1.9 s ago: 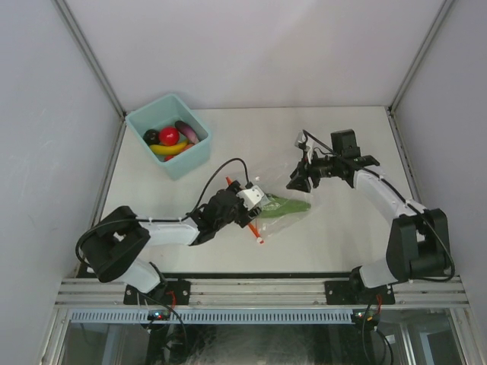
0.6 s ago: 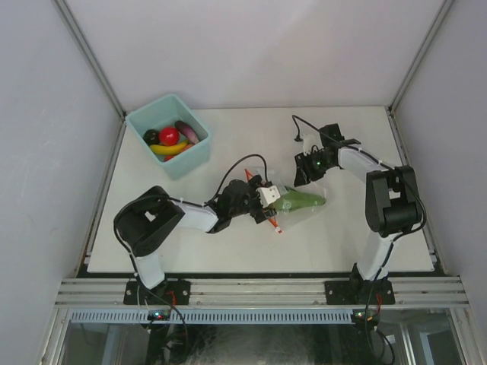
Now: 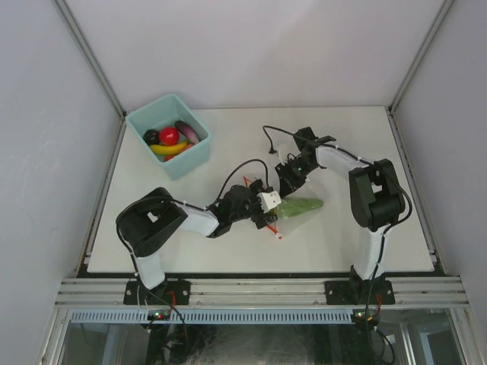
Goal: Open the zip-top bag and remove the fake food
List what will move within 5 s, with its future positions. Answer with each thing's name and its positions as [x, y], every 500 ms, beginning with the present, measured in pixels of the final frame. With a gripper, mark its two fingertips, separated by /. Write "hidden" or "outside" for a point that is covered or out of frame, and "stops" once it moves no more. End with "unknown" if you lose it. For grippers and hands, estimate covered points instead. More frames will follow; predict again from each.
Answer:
clear zip-top bag with orange zipper: [285, 202] [284, 210] [282, 209] [281, 208] [280, 208] [289, 197] [296, 189] stops
green fake leafy vegetable: [294, 207] [294, 214] [293, 214] [292, 214] [291, 214] [275, 206] [248, 215] [231, 194] [216, 178] [204, 168] [196, 162]
robot's left gripper: [266, 192]/[276, 215] [267, 197]/[277, 220] [271, 209]/[274, 215] [271, 216]/[271, 216] [269, 217]/[269, 217] [261, 212]/[261, 212] [243, 222]/[243, 222] [227, 201]/[227, 201] [213, 187]/[213, 187] [202, 177]/[202, 177] [194, 171]/[194, 171]
robot's right gripper: [280, 197]/[282, 195] [274, 206]/[275, 205] [276, 203]/[277, 202] [294, 182]/[298, 176] [297, 191]/[304, 184] [309, 179]/[309, 179] [323, 170]/[323, 170] [321, 173]/[321, 173] [319, 175]/[320, 174] [319, 171]/[323, 167] [322, 158]/[328, 153]

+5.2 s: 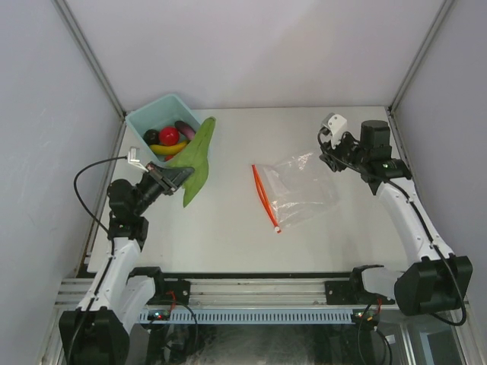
green fake leafy vegetable: [193, 160] [180, 147] [158, 133] [154, 131] [156, 132] [162, 131] [169, 131] [172, 132] [168, 135] [165, 138] [162, 140]
robot's left gripper: [192, 168]/[192, 168] [182, 157]/[182, 157] [156, 134]/[156, 134] [155, 131]/[155, 131] [153, 130]/[153, 130] [156, 119]/[156, 119] [160, 129]/[160, 128] [166, 141]/[168, 119] [162, 131]/[164, 106] [155, 134]/[161, 108] [137, 129]/[155, 109]
robot's right gripper: [321, 156]/[327, 150] [314, 158]/[319, 152] [313, 159]/[317, 152] stops

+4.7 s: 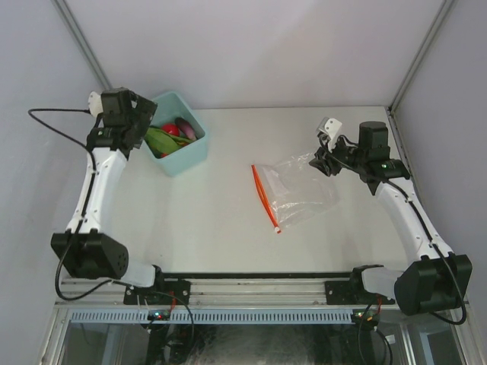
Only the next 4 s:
robot's left gripper: [143, 132]/[154, 107] [145, 140]/[166, 129] [151, 160]/[173, 162] [165, 176]/[185, 177] [161, 165]/[180, 170] [151, 152]/[172, 158] [149, 140]/[170, 150] [154, 138]/[173, 147] [154, 137]/[174, 146]
robot's right gripper: [310, 162]/[314, 156] [313, 161]/[317, 155] [315, 160]/[320, 153] [317, 162]/[332, 139] [321, 147]/[342, 123] [332, 134]/[357, 107] [339, 125]/[367, 101] [347, 117]/[379, 97] [346, 115]/[379, 95]

